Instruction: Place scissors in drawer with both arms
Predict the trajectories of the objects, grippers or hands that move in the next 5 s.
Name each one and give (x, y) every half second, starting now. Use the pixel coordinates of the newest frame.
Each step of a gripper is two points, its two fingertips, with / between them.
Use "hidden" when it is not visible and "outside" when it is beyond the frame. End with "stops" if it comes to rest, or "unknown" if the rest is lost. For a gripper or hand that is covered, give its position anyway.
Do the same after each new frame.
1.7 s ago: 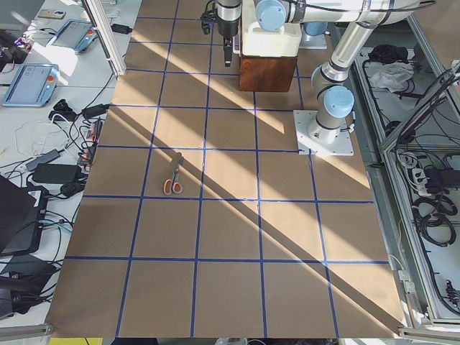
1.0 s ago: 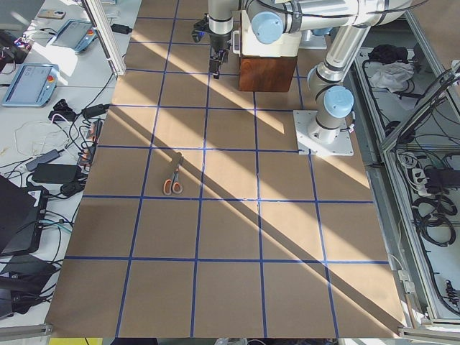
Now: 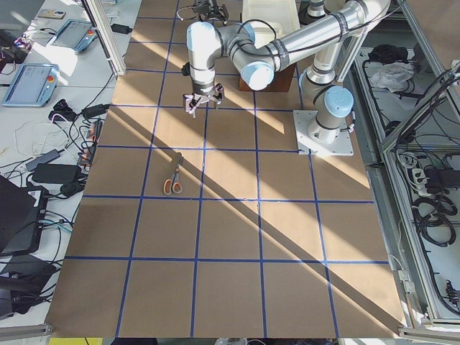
orange-handled scissors: (175, 179) (175, 179) (175, 179) (175, 179) (175, 179) (175, 179) (175, 179) (175, 180) (175, 180) (174, 175) (174, 163)
wooden drawer with white handle: (257, 47) (257, 47) (257, 47) (257, 47) (257, 47) (257, 47) (250, 47) (242, 47) (235, 47) (228, 47) (223, 47)
robot's left gripper: (194, 117)/(215, 109) (184, 136)/(206, 134) (178, 155)/(200, 155) (171, 163)/(191, 166) (169, 171)/(190, 173) (168, 173)/(188, 175) (170, 174)/(189, 176) (171, 175)/(187, 177) (174, 176)/(180, 178) (172, 173)/(179, 174) (173, 161)/(180, 162)
robot's right gripper: (225, 31)/(210, 34) (234, 34)/(219, 41) (237, 39)/(222, 46) (237, 41)/(224, 49) (238, 43)/(226, 50) (236, 45)/(226, 51) (230, 47)/(220, 51) (221, 49)/(211, 53) (213, 50)/(203, 54) (206, 51)/(195, 54) (201, 51)/(190, 54)

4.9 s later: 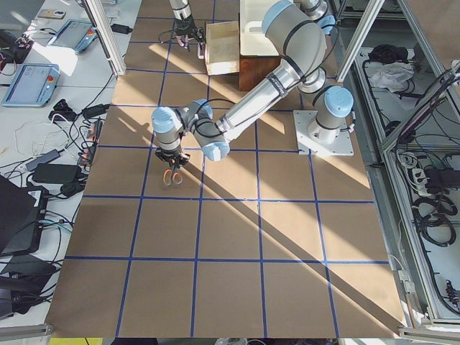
orange-handled scissors: (173, 170) (176, 146) (182, 119) (189, 93) (196, 66) (207, 51) (216, 46) (221, 48) (225, 50) (224, 52) (223, 55)
robot's left gripper: (172, 166)/(179, 167) (175, 144)/(182, 145) (177, 115)/(184, 117) (183, 91)/(190, 92) (192, 66)/(198, 67) (205, 48)/(212, 48) (217, 43)/(223, 44) (221, 46)/(227, 46) (222, 49)/(228, 49) (218, 46)/(230, 46) (212, 35)/(227, 33)
robot's right gripper: (202, 51)/(191, 54) (200, 51)/(189, 53) (201, 42)/(185, 44) (209, 24)/(193, 21) (223, 5)/outside outside outside stops

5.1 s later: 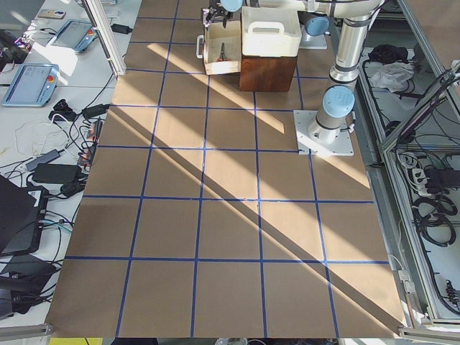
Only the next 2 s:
robot's left gripper: (209, 32)/(225, 29) (205, 39)/(215, 28) (212, 51)/(215, 37) (215, 65)/(215, 51) (216, 65)/(215, 50)

